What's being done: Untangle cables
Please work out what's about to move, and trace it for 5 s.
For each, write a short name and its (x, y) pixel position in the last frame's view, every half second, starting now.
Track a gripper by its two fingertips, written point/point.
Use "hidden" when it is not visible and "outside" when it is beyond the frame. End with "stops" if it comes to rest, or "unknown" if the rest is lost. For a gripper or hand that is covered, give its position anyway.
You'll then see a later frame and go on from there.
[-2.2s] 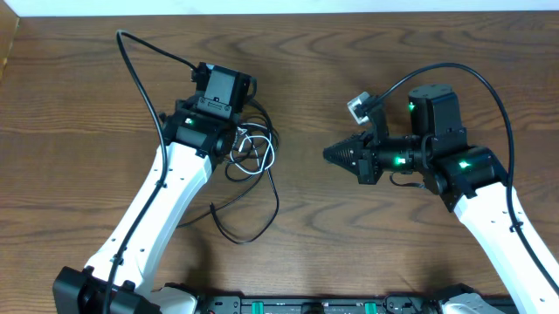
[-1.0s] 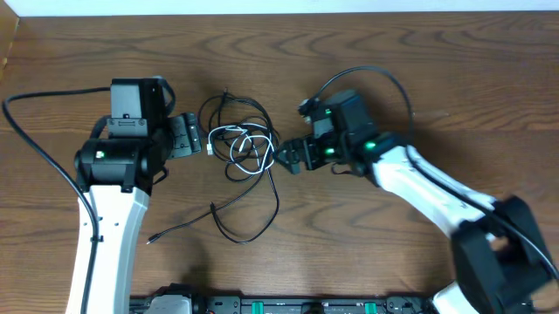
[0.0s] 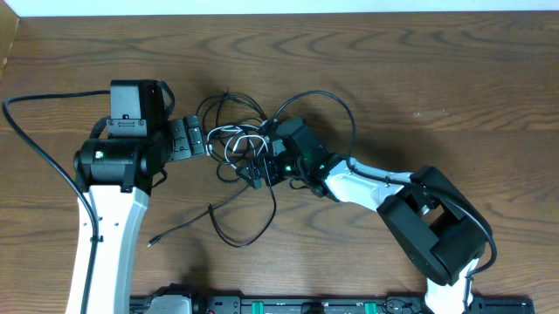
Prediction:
black cable: (236, 164) (236, 164) (236, 164) (260, 159) (298, 134) (330, 113) (330, 134) (336, 148) (340, 160) (339, 164) (336, 169)
white cable: (238, 145) (238, 145) (238, 145) (263, 139) (295, 115) (324, 96) (326, 115) (323, 122) (319, 129) (318, 136) (308, 147)
robot's left gripper: (146, 138)/(194, 130) (146, 138)/(194, 130) (146, 138)/(194, 130) (146, 138)/(194, 130) (146, 138)/(194, 130) (146, 138)/(194, 130) (146, 138)/(194, 130) (145, 131)/(193, 122) (204, 127)/(243, 129) (244, 119)/(279, 134) (255, 108)/(289, 130)
robot's right gripper: (239, 170)/(265, 160) (243, 162)/(270, 154) (245, 160)/(263, 156) (270, 157)/(270, 157) (317, 116)/(317, 116) (345, 96)/(345, 96) (343, 116)/(343, 116) (339, 123)/(339, 123) (337, 119)/(337, 119) (334, 128)/(334, 128) (328, 136)/(328, 136)

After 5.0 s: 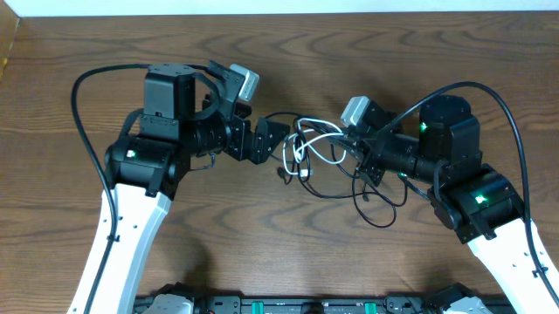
black cable: (336, 169) (339, 174) (341, 174) (338, 176) (332, 182) (318, 187) (305, 154) (309, 144) (317, 150) (318, 150) (315, 146)
white cable: (308, 147) (314, 150) (314, 151) (307, 159) (307, 167) (302, 164) (296, 129) (306, 120) (316, 124) (318, 124) (331, 121)
robot's left gripper: (255, 108)/(289, 130) (297, 122)/(322, 163) (290, 114)/(316, 155) (266, 95)/(300, 134) (302, 129)/(313, 157) (308, 143)/(308, 145) (277, 96)/(278, 97) (291, 97)/(293, 99) (315, 110)/(316, 112) (311, 107)/(312, 109) (281, 92)/(283, 93)
robot's right gripper: (328, 136)/(328, 136) (325, 140)/(325, 140) (324, 147)/(324, 147) (320, 155)/(320, 155) (318, 159)/(318, 159) (320, 155)/(320, 155) (322, 156)/(351, 115) (321, 139)/(357, 110) (319, 126)/(346, 117) (328, 119)/(328, 119) (413, 122)/(413, 122)

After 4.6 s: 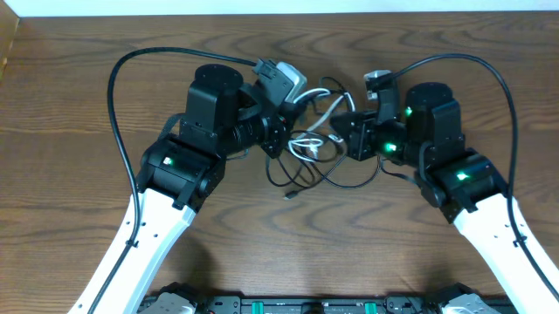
black cable: (318, 150) (314, 145) (313, 145) (314, 145) (314, 145) (313, 147) (301, 143) (255, 135) (278, 142) (291, 153) (300, 166)
white cable: (318, 124) (334, 120) (343, 120) (363, 125) (377, 128) (383, 128) (345, 122) (170, 92) (273, 126) (301, 138) (316, 151)
robot's left gripper: (302, 103)/(303, 105) (280, 92)/(282, 93) (279, 91)/(281, 93) (277, 93)/(279, 94) (278, 93)/(280, 95) (277, 93)/(279, 94) (260, 86)/(262, 86) (209, 77)/(211, 77) (270, 94)/(272, 94) (306, 119)/(307, 120) (312, 129)/(313, 130)
robot's right gripper: (333, 121)/(333, 121) (431, 122)/(432, 123) (442, 123)/(470, 137) (518, 155)/(518, 155) outside (551, 164)/outside (548, 163)/outside (549, 163)/outside (492, 131)/(527, 150) (418, 145)/(449, 123) (372, 162)/(390, 123)

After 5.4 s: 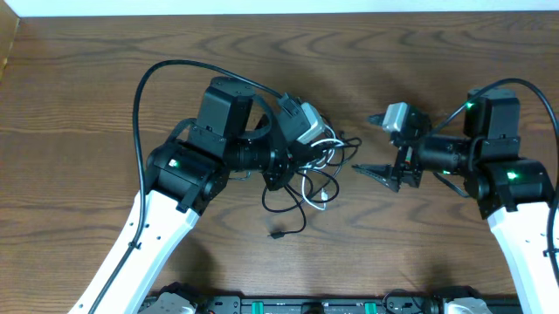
robot's left gripper: (321, 150)/(322, 152) (321, 151)/(322, 152) (326, 155)/(327, 157) (326, 153)/(326, 155) (325, 152)/(326, 154) (327, 149)/(327, 151) (327, 149)/(328, 151) (326, 148)/(327, 149) (319, 137)/(327, 154) (321, 141)/(325, 149) (330, 125)/(330, 127)
robot's right gripper: (353, 164)/(366, 123) (334, 168)/(338, 139) (333, 152)/(333, 150) (333, 149)/(333, 149) (333, 149)/(333, 149) (332, 156)/(334, 143) (333, 147)/(333, 147) (333, 147)/(333, 147) (332, 143)/(332, 143) (333, 134)/(333, 134) (337, 127)/(337, 127)

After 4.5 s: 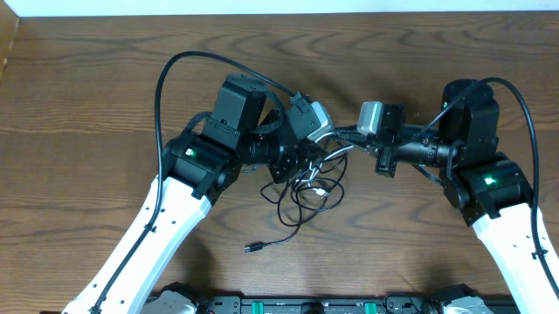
black cable: (302, 188) (301, 181) (297, 170) (291, 148) (289, 144) stops
white cable: (321, 163) (320, 155) (313, 142) (306, 126) (295, 126) (291, 122) (286, 121) stops
robot's left gripper: (321, 139)/(326, 151) (329, 128)/(330, 130) (313, 95)/(314, 96) (310, 50)/(312, 51) (331, 81)/(332, 82) (236, 98)/(250, 101) (212, 108)/(236, 110) (216, 110)/(240, 112) stops
robot's right gripper: (333, 134)/(333, 134) (337, 127)/(337, 127) (338, 114)/(338, 114) (339, 124)/(339, 124) (333, 108)/(333, 108) (316, 124)/(318, 122) (302, 145)/(311, 131) (303, 150)/(313, 138) (305, 145)/(315, 133) (304, 146)/(316, 129) (305, 151)/(311, 142)

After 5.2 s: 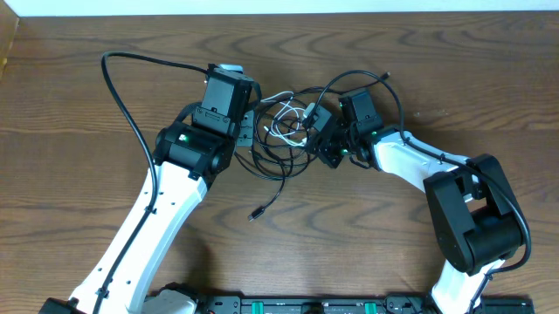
black cable: (287, 142) (287, 142) (287, 142) (288, 143) (290, 144) (290, 144) (290, 144) (290, 144) (289, 145) (290, 148) (292, 154)
white cable: (286, 121) (286, 121) (286, 121) (292, 125) (299, 130) (300, 130) (300, 130) (298, 130) (296, 130) (303, 130) (316, 129)
robot's left gripper: (218, 111)/(242, 113) (218, 111)/(242, 113) (218, 111)/(242, 113) (218, 111)/(242, 113) (219, 113)/(247, 115) (224, 114)/(256, 118) (217, 114)/(263, 118) stops
robot's right gripper: (306, 146)/(309, 143) (306, 147)/(310, 141) (306, 146)/(310, 141) (311, 142)/(311, 142) (352, 84)/(352, 84) (350, 107)/(355, 104) (313, 136)/(344, 135) (295, 164)/(321, 149) (305, 162)/(305, 162) (303, 150)/(303, 150) (324, 96)/(324, 96)

